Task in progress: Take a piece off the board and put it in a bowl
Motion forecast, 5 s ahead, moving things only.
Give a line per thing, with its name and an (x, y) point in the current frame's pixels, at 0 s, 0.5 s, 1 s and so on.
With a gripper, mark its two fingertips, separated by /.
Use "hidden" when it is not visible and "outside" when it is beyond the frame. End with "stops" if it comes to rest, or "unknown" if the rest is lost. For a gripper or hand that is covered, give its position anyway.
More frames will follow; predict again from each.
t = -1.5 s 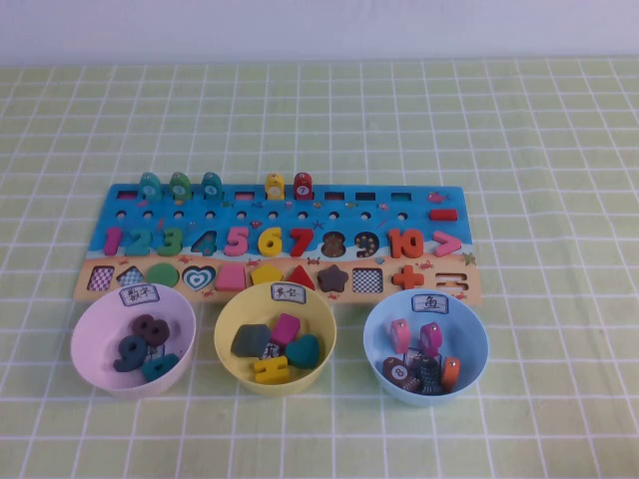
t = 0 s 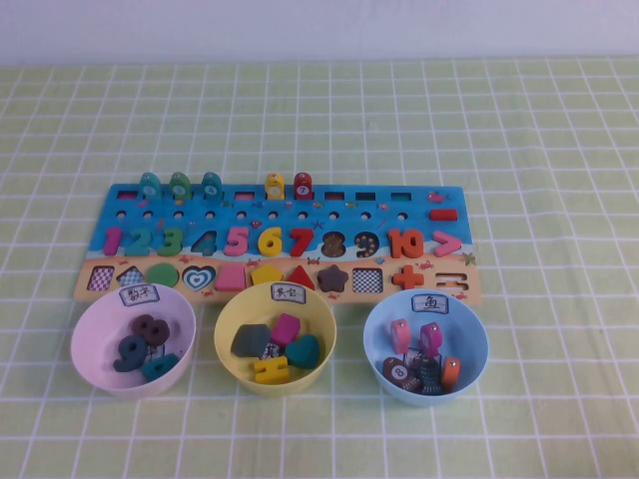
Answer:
green number 3 piece: (171, 242) (171, 242) (171, 242) (171, 242) (171, 242) (171, 242) (171, 242) (171, 242) (171, 242) (158, 229) (142, 213)
robot's left gripper: outside outside outside (33, 262)/(33, 262) (148, 224)/(150, 224) (158, 244)/(197, 256) (151, 247)/(182, 255) (160, 235)/(190, 242) (165, 249)/(190, 255) (167, 246)/(181, 250) (161, 219)/(176, 222)

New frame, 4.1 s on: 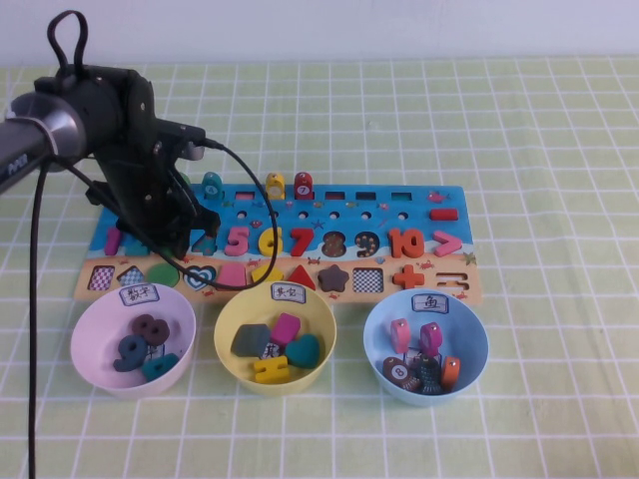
green number 3 piece: (171, 242) (155, 226) (139, 210) hidden hidden (164, 344) stops
robot's left gripper: (166, 248)/(183, 253) (167, 242)/(182, 246) (154, 214)/(170, 217) (106, 287)/(125, 291) (138, 336)/(156, 340) (127, 267)/(152, 274) (19, 284)/(19, 284) outside outside outside outside

